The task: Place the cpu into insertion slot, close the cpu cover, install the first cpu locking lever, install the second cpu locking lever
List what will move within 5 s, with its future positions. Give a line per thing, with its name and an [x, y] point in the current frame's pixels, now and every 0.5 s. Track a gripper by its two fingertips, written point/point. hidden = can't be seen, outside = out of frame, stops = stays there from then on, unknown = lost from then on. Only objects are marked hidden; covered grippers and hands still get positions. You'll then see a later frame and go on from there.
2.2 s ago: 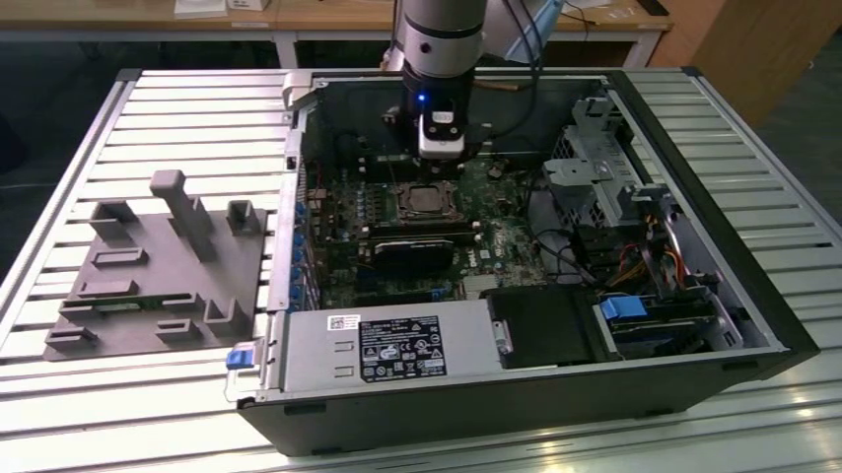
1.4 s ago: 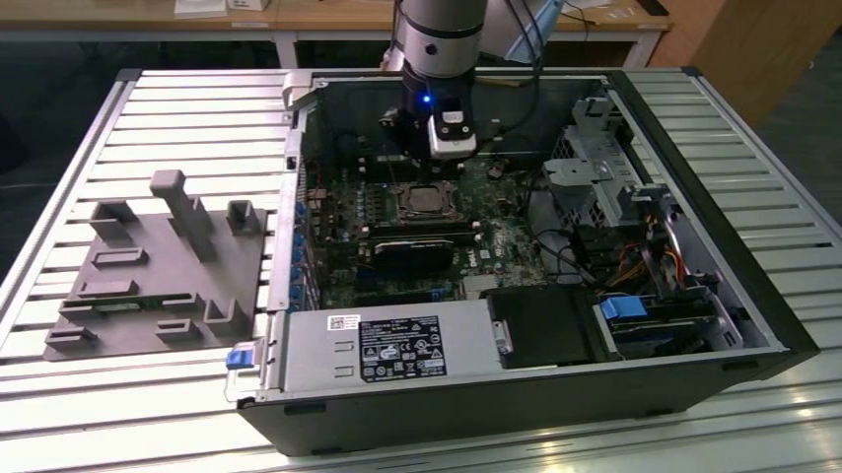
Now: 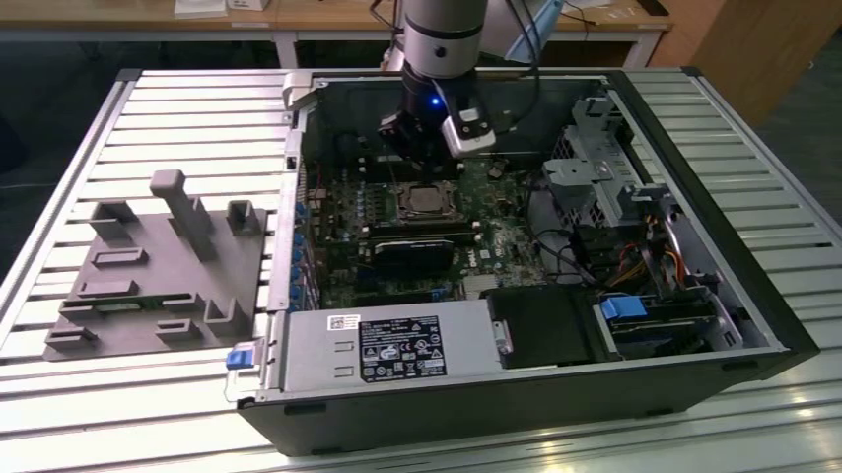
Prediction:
gripper: [427, 187]/[427, 186] [429, 187]/[429, 187] [431, 187]/[430, 187] [431, 185]/[430, 185] [431, 184]/[431, 184] [431, 184]/[431, 184] [431, 184]/[430, 184] [427, 184]/[427, 184] [420, 184]/[420, 184] [410, 185]/[410, 185] [401, 185]/[401, 185]

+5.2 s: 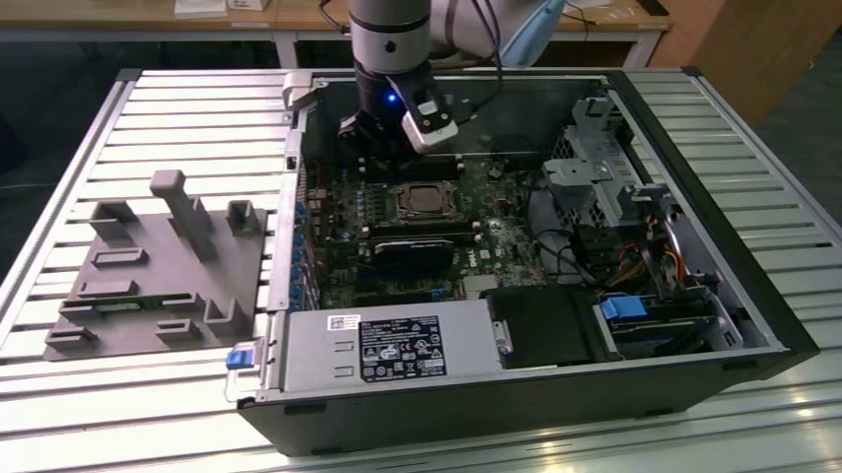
gripper: [397, 185]/[397, 185] [389, 186]/[388, 186] [386, 185]/[386, 185] [385, 182]/[385, 182] [385, 182]/[385, 182] [385, 181]/[385, 181] [384, 180]/[384, 180] [383, 178]/[383, 178] [381, 176]/[381, 176] [378, 172]/[378, 172] [377, 166]/[377, 166]

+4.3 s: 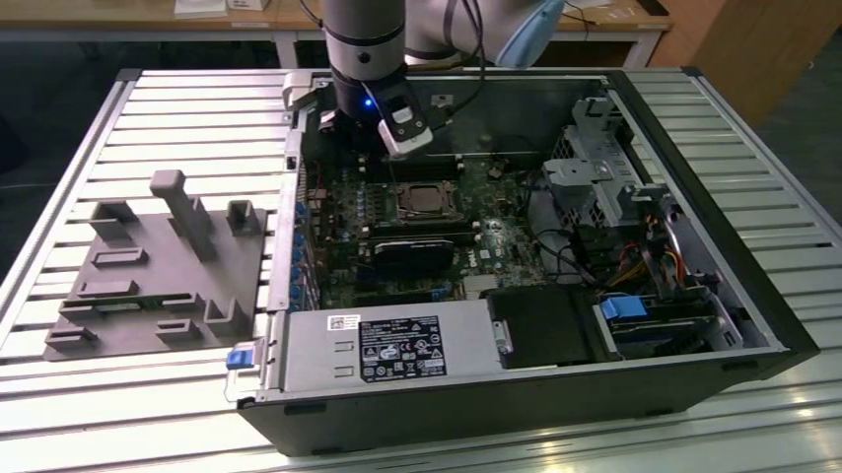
metal cpu locking lever: [391, 166] [391, 166] [391, 165] [393, 165] [394, 165] [396, 164] [403, 164] [415, 170] stops
gripper: [379, 173]/[379, 173] [377, 168]/[377, 168] [377, 164]/[376, 164] [377, 164]/[377, 164] [382, 164]/[382, 164] [390, 163]/[390, 163] [398, 163]/[398, 163] [403, 163]/[403, 163] [405, 163]/[404, 163] [411, 163]/[411, 163] [418, 163]/[418, 163]

